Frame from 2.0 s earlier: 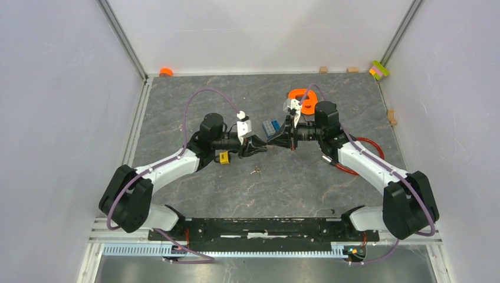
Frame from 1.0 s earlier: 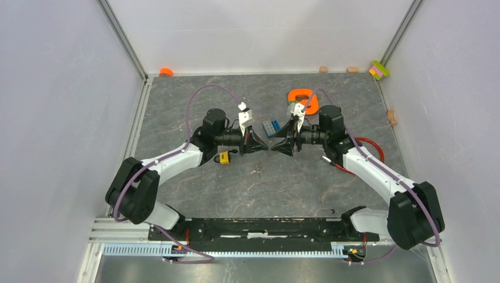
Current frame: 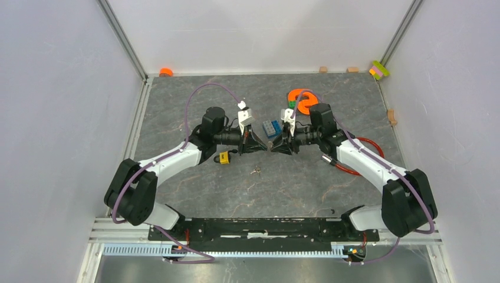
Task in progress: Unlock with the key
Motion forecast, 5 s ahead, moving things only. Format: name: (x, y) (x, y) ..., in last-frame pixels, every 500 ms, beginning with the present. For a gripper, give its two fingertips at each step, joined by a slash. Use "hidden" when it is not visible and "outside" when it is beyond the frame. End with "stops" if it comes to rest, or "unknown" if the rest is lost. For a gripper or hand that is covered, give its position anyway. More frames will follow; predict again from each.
small silver key: (270, 145) (267, 144) (269, 139) (273, 134) (275, 135) (276, 136) (276, 139) (265, 145) (244, 174) (230, 179) (211, 176)
robot's left gripper: (267, 148)/(267, 148) (266, 133)/(268, 140) (257, 128)/(263, 139) (272, 134)/(272, 141) (274, 137)/(274, 138) (275, 137)/(275, 138) (274, 140)/(274, 140) (263, 145)/(263, 145) (243, 174)/(243, 174) (224, 180)/(224, 180) (213, 173)/(213, 173)
robot's right gripper: (271, 149)/(271, 144) (266, 146)/(266, 146) (272, 134)/(272, 134) (275, 131)/(275, 131) (276, 132)/(276, 132) (276, 133)/(276, 133) (276, 140)/(278, 131) (281, 147)/(284, 130) (270, 161)/(270, 145) (258, 168)/(255, 161) (264, 164)/(267, 150)

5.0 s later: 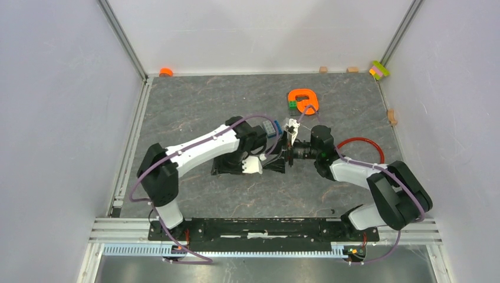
small silver key: (211, 175) (210, 181) hidden (270, 162) (272, 163) (271, 163) (270, 160) stops
robot's left gripper: (213, 174)/(213, 174) (208, 170)/(208, 170) (229, 165)/(229, 165) (260, 162)/(260, 162) (267, 162)/(267, 162) stops
robot's right gripper: (263, 165)/(266, 152) (278, 156)/(285, 140) (284, 152)/(290, 138) (274, 150)/(276, 136) (269, 159)/(268, 149) (270, 148)/(271, 138) (271, 160)/(271, 152) (270, 159)/(270, 155) stops

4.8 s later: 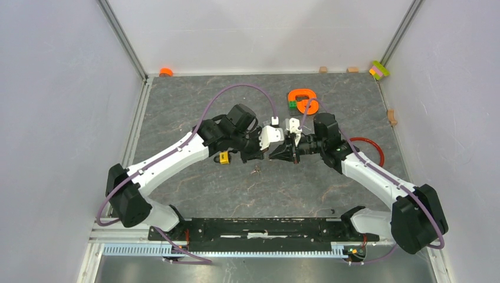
small silver key: (267, 158) (267, 158) (266, 159) (272, 157) (277, 159) (280, 160) (281, 160) (278, 158) (271, 153) (271, 156) (269, 160)
yellow padlock: (223, 158) (223, 158) (223, 158) (223, 158) (223, 158) (225, 158) (226, 157) (243, 141) (250, 148) (252, 157) (251, 155)
robot's left gripper: (264, 158)/(264, 158) (264, 161)/(264, 161) (264, 160)/(264, 160) (256, 147)/(260, 170) (222, 148)/(226, 168) (222, 146)/(224, 164) (224, 154)/(225, 160) (243, 142)/(245, 151) (252, 143)/(252, 153) (253, 157)/(252, 167) (253, 154)/(253, 164)
robot's right gripper: (269, 156)/(269, 156) (268, 158)/(268, 156) (268, 157)/(268, 157) (273, 154)/(273, 154) (281, 157)/(281, 157) (281, 157)/(281, 157) (282, 157)/(282, 157) (279, 155)/(279, 155) (271, 147)/(271, 147) (273, 155)/(273, 155) (273, 159)/(273, 159)

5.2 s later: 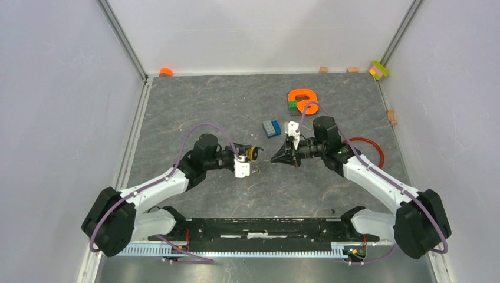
small silver key: (268, 161) (265, 158) (263, 152) stops
robot's right gripper: (271, 159)/(271, 159) (264, 152)/(264, 152) (262, 148)/(262, 148) (262, 144)/(262, 144) (263, 147)/(263, 147) stops

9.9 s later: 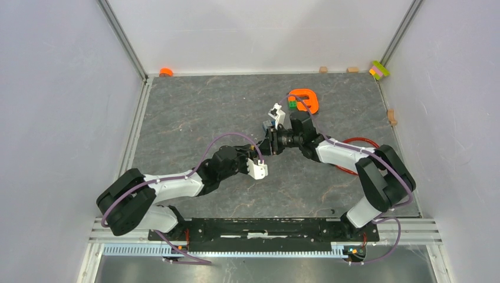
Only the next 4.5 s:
robot's right gripper: (254, 152)/(257, 150) (263, 147)/(266, 144) (264, 153)/(265, 151) (262, 153)/(262, 153) (260, 153)/(260, 153) (259, 154)/(260, 153) (260, 154)/(260, 154) (261, 155)/(261, 155) (263, 152)/(263, 152) (263, 149)/(263, 149)

